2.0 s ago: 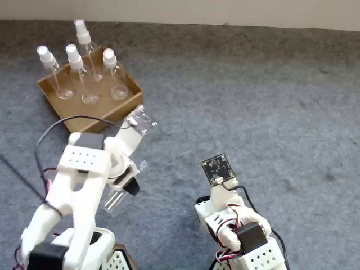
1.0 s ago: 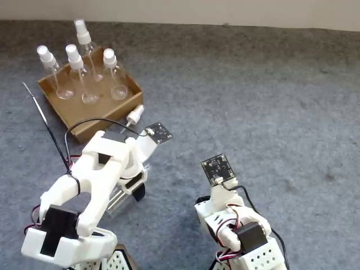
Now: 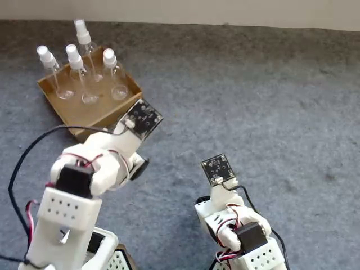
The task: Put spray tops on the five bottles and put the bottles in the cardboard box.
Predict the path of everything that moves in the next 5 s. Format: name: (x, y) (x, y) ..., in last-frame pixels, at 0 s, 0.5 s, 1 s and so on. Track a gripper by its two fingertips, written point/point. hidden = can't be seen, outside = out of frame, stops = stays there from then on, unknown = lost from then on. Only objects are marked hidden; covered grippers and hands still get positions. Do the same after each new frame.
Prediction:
clear plastic bottle: (127, 152) (114, 148) (101, 144) (87, 141) (81, 141) (77, 141) (77, 141) (73, 141) (72, 141) (64, 142) (64, 142)
clear bottle with white spray top: (89, 52) (89, 52) (89, 52) (89, 52) (89, 52) (89, 52) (89, 52) (89, 52) (89, 52) (89, 51) (82, 50)
left gripper: (119, 144)/(148, 160) (103, 140)/(135, 149) (87, 137)/(123, 138) (71, 133)/(110, 128) (64, 134)/(103, 127) (60, 135)/(98, 127) (60, 135)/(98, 127) (55, 136)/(92, 127) (54, 136)/(91, 127) (46, 139)/(81, 128) (46, 139)/(81, 128)
right gripper: (197, 201)/(201, 198) (197, 201)/(201, 198) (197, 201)/(201, 198) (197, 201)/(201, 198) (205, 191)/(210, 188) (217, 167)/(221, 164) (210, 165)/(214, 163) (188, 159)/(193, 156) (165, 131)/(170, 130) (142, 115)/(150, 116) (134, 111)/(144, 114)

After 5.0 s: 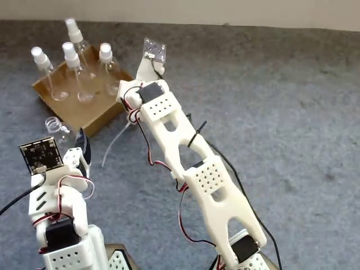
white spray top with tube: (125, 129) (135, 134) (150, 138) (164, 137) (173, 135) (178, 136) (184, 137) stops
right gripper: (134, 111)/(144, 114) (140, 121)/(152, 122) (150, 125)/(162, 125) (157, 125)/(170, 121) (160, 126)/(174, 118) (161, 129)/(176, 118) (161, 131)/(178, 117) (162, 133)/(180, 118) (163, 135)/(180, 119) (164, 136)/(181, 119) (165, 137)/(181, 120)

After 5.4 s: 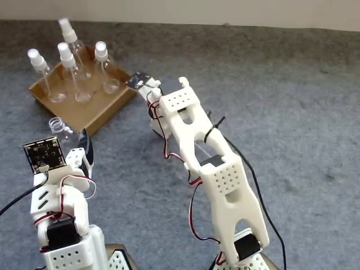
clear plastic bottle: (67, 142) (74, 142) (86, 142) (109, 145) (137, 153) (163, 155) (199, 182) stops
white spray top with tube: (186, 137) (184, 138) (176, 132) (169, 103) (172, 64) (195, 66) (215, 113) (223, 134) (217, 136) (227, 122) (229, 113)
left gripper: (49, 138)/(84, 128) (56, 138)/(92, 129) (68, 136)/(107, 131) (92, 139)/(131, 137) (121, 145)/(160, 150) (151, 145)/(188, 154) (185, 166)/(221, 190) (188, 166)/(223, 190) stops
right gripper: (165, 138)/(181, 120) (165, 138)/(179, 122) (161, 127)/(174, 117) (156, 90)/(172, 83) (156, 51)/(179, 45) (178, 51)/(208, 44) (199, 97)/(228, 90) (206, 119)/(236, 112) (204, 120)/(232, 114) (217, 105)/(246, 102) (220, 95)/(248, 94)

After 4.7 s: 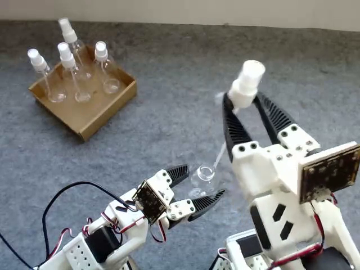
clear plastic bottle: (201, 182) (201, 182) (200, 181) (198, 179) (198, 178) (190, 168) (163, 147) (130, 130) (106, 123) (93, 120) (90, 120)
white spray top with tube: (235, 113) (225, 114) (220, 133) (209, 150) (204, 162) (195, 154) (165, 131) (131, 114) (106, 108) (95, 108) (91, 106)
left gripper: (188, 166)/(225, 190) (188, 166)/(225, 190) (186, 164)/(222, 188) (185, 162)/(222, 185) (185, 162)/(223, 184) (176, 152)/(215, 170) (148, 134)/(188, 143) (113, 120)/(155, 118) (88, 115)/(129, 108) (72, 112)/(115, 103) (68, 110)/(113, 100)
right gripper: (226, 94)/(256, 94) (216, 96)/(242, 93) (211, 116)/(238, 113) (201, 143)/(225, 138) (196, 161)/(219, 152) (198, 172)/(216, 157) (198, 177)/(210, 164) (207, 174)/(213, 169) (236, 167)/(240, 165) (248, 162)/(252, 161) (227, 166)/(231, 165)

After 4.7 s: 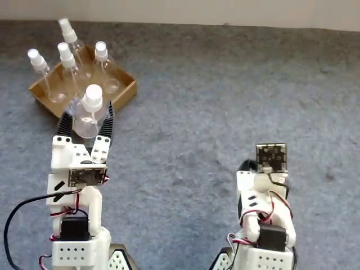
clear plastic bottle: (88, 119) (92, 120) (122, 116) (153, 113) (184, 110) (177, 121) (158, 122) (91, 87) (82, 90) (83, 98) (84, 102)
white spray top with tube: (93, 108) (89, 105) (122, 100) (154, 94) (186, 89) (173, 104) (149, 110) (79, 76) (72, 79) (76, 86) (79, 89)
left gripper: (67, 110)/(110, 101) (69, 110)/(114, 100) (102, 107)/(145, 103) (135, 105)/(176, 106) (168, 103)/(207, 110) (160, 112)/(201, 117) (139, 114)/(181, 116) (72, 86)/(107, 79) (65, 87)/(97, 80) (67, 93)/(98, 88) (69, 95)/(100, 92)
right gripper: (245, 161)/(250, 160) (214, 169)/(218, 168) (201, 166)/(205, 163) (187, 162)/(192, 159) (174, 158)/(179, 154) (173, 159)/(178, 155) (172, 160)/(177, 156) (172, 161)/(176, 159) (180, 156)/(184, 154) stops

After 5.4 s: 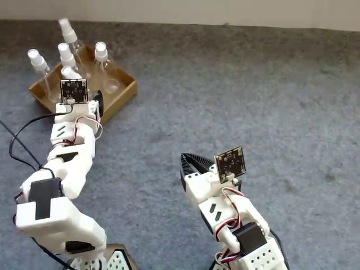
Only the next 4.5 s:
left gripper: (69, 94)/(100, 91) (65, 101)/(105, 99) (62, 105)/(102, 100) (78, 121)/(106, 117) (94, 136)/(111, 135) (110, 151)/(115, 152) (113, 171)/(118, 172) (108, 186)/(112, 186) (103, 190)/(109, 189) (103, 190)/(109, 189)
right gripper: (182, 155)/(185, 154) (182, 155)/(185, 154) (182, 155)/(185, 154) (202, 154)/(206, 153) (223, 153)/(227, 152) (244, 152)/(247, 151) (233, 180)/(237, 179) (229, 190)/(233, 188) stops

